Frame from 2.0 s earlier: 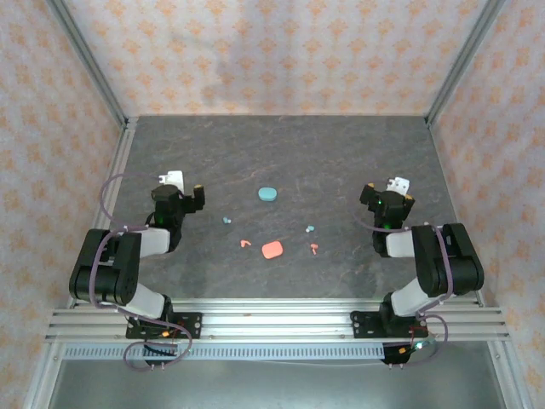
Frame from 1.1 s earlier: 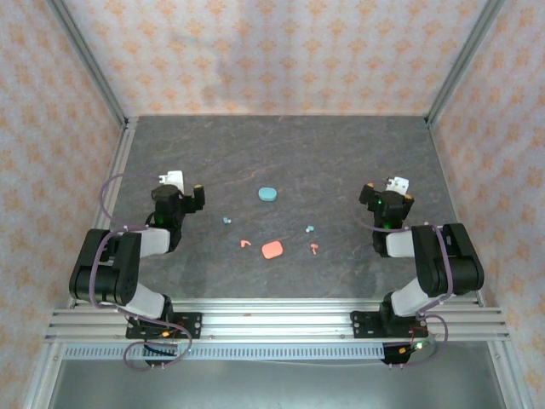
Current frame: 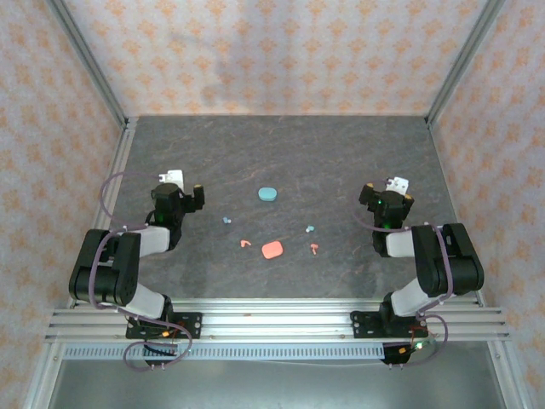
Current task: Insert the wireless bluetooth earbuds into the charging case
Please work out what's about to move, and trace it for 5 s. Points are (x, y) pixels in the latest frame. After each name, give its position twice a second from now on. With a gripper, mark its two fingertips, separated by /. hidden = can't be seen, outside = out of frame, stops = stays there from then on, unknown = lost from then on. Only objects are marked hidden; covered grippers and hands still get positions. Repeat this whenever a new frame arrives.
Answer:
pink charging case: (272, 250) (272, 250) (272, 250) (272, 250) (272, 250) (272, 250) (277, 250) (278, 251) (278, 243) (272, 223) (263, 202)
robot's left gripper: (166, 188)/(196, 187) (148, 176)/(180, 168) (159, 232)/(189, 218) (187, 251)/(216, 240) (203, 251)/(233, 244) (208, 250)/(238, 243) (206, 251)/(237, 244) (201, 249)/(231, 241) (212, 243)/(239, 237) (234, 225)/(256, 223) (250, 212)/(265, 212)
robot's right gripper: (372, 186)/(401, 194) (376, 165)/(404, 176) (342, 182)/(369, 191) (278, 217)/(299, 215) (268, 241)/(291, 235) (263, 250)/(286, 243) (268, 253)/(286, 247) (272, 253)/(287, 248) (270, 242)/(286, 241) (264, 221)/(280, 225) (255, 198)/(269, 206)

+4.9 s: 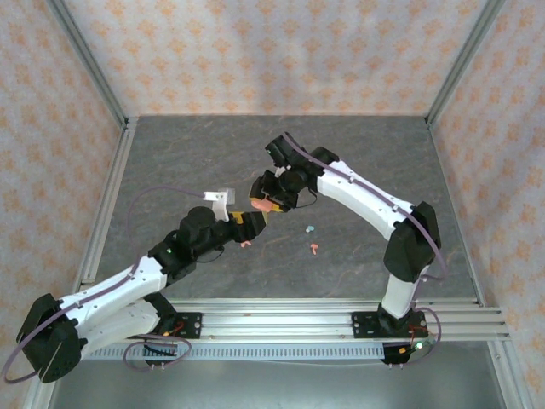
pink charging case: (263, 203) (263, 199) (263, 195) (262, 192) (249, 180) (251, 169) (251, 164) (249, 168) (252, 168) (257, 170) (262, 175)
robot's left gripper: (249, 213)/(266, 214) (255, 207)/(266, 206) (261, 202)/(268, 202) (264, 201)/(266, 200) (250, 187)/(251, 186) (251, 176)/(251, 176) (253, 171)/(254, 171) (251, 173)/(253, 170) (221, 187)/(232, 182) (221, 186)/(237, 197) (247, 173)/(253, 175)
robot's right gripper: (255, 199)/(270, 206) (255, 195)/(269, 203) (258, 193)/(271, 202) (258, 190)/(272, 201) (275, 157)/(285, 170) (265, 154)/(272, 165) (256, 160)/(260, 168) (255, 164)/(257, 167) (257, 161)/(259, 162) (266, 173)/(268, 171) (270, 175)/(272, 174)

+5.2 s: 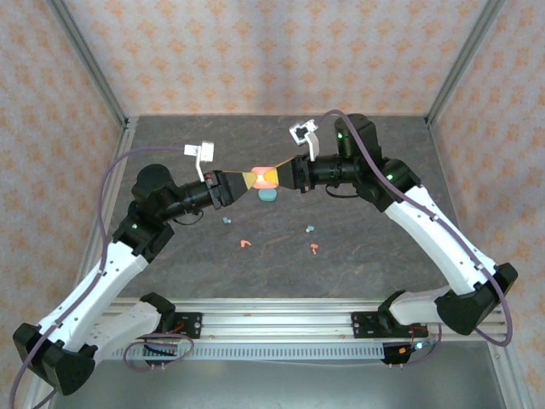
pink charging case: (264, 177) (266, 178) (267, 178) (266, 178) (263, 181) (261, 188) (248, 194) (225, 200) (202, 210) (189, 222) (186, 226)
robot's left gripper: (251, 174)/(255, 176) (260, 176)/(264, 177) (260, 178)/(265, 179) (261, 180)/(263, 180) (258, 183)/(260, 184) (255, 190)/(257, 192) (245, 196)/(248, 197) (221, 200)/(224, 202) (196, 216)/(199, 218) (182, 229)/(186, 231) (183, 232)/(187, 234)
robot's right gripper: (270, 175)/(272, 173) (271, 176)/(273, 175) (272, 175)/(274, 174) (271, 175)/(273, 174) (266, 179)/(271, 177) (262, 177)/(270, 176) (262, 176)/(272, 178) (274, 188)/(286, 191) (250, 223)/(262, 220) (235, 235)/(246, 227) (239, 240)/(250, 231)

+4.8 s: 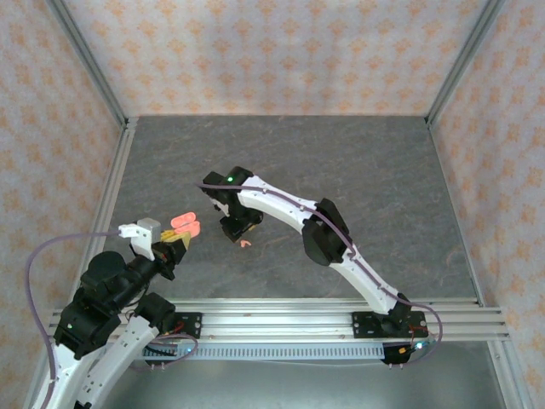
pink charging case: (186, 226) (187, 228) (187, 228) (193, 229) (204, 227) (212, 223) (215, 224) (215, 225) (214, 227) (215, 224) (222, 209)
pink earbud: (245, 244) (245, 244) (246, 243) (252, 242) (267, 239) (279, 236) (279, 236) (279, 236) (280, 235) (280, 235) hidden
robot's left gripper: (182, 231)/(185, 233) (184, 233)/(187, 234) (184, 233)/(187, 234) (184, 234)/(188, 236) (201, 231)/(204, 233) (208, 226)/(211, 227) (211, 228)/(214, 229) stops
robot's right gripper: (238, 238)/(249, 229) (240, 243)/(251, 234) (241, 250)/(251, 242) (245, 247)/(252, 242) (274, 240)/(284, 239) (275, 235)/(292, 236) (269, 224)/(283, 221) (270, 234)/(281, 229) (271, 237)/(281, 232) (276, 239)/(282, 235) (282, 232)/(286, 231)

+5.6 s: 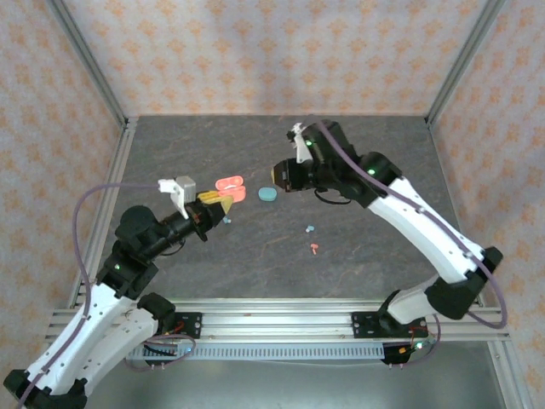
pink charging case: (231, 190) (247, 182) (254, 179) (255, 178) (257, 180) (256, 180) (254, 179) (249, 188) (235, 202) (228, 208) (227, 210)
pink earbud: hidden (259, 173) (259, 175) (259, 177) hidden hidden (260, 179) (256, 189) (242, 203) (235, 208) (234, 210)
robot's left gripper: (226, 195)/(229, 197) (245, 182)/(248, 186) (247, 182)/(249, 185) (249, 181)/(251, 184) (250, 184)/(253, 187) (251, 183)/(254, 186) (249, 183)/(251, 186) (244, 190)/(246, 193) (229, 206)/(232, 210) (222, 212)/(225, 215) (222, 213)/(225, 215)
robot's right gripper: (275, 175)/(280, 174) (266, 159)/(270, 158) (265, 167)/(269, 166) (265, 173)/(269, 172) (262, 179)/(268, 178) (257, 180)/(270, 176) (265, 168)/(283, 165) (310, 207)/(325, 210) (312, 240)/(321, 241) (310, 245)/(322, 246) (311, 246)/(319, 248)

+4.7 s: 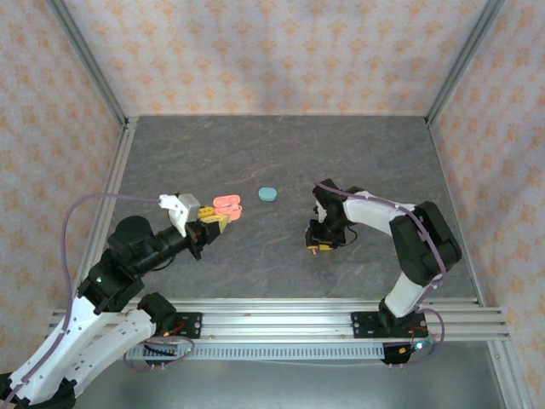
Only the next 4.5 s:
pink charging case: (227, 209) (227, 210) (228, 214) (231, 213) (231, 212) (231, 212) (232, 210) (238, 204) (251, 187) (254, 184)
pink earbud: (234, 209) (234, 210) (235, 214) (238, 213) (238, 212) (238, 212) (239, 210) (245, 204) (256, 188) hidden
pink earbud: (314, 249) (314, 249) (306, 245) (303, 244) (303, 244) (302, 244) (299, 223) (294, 194) (276, 170) (250, 174)
robot's left gripper: (222, 212)/(225, 215) (222, 214)/(225, 217) (224, 217)/(227, 220) (226, 216)/(229, 219) (226, 215)/(229, 218) (226, 216)/(229, 218) (224, 218)/(227, 220) (234, 206)/(237, 209) (247, 187)/(249, 190) (249, 188)/(252, 191)
robot's right gripper: (310, 247)/(320, 248) (312, 246)/(319, 248) (299, 240)/(311, 245) (300, 238)/(312, 244) (300, 240)/(309, 246) (302, 241)/(307, 244) (305, 242)/(305, 242) (298, 187)/(298, 187) (281, 167)/(282, 167) (250, 176)/(250, 176)

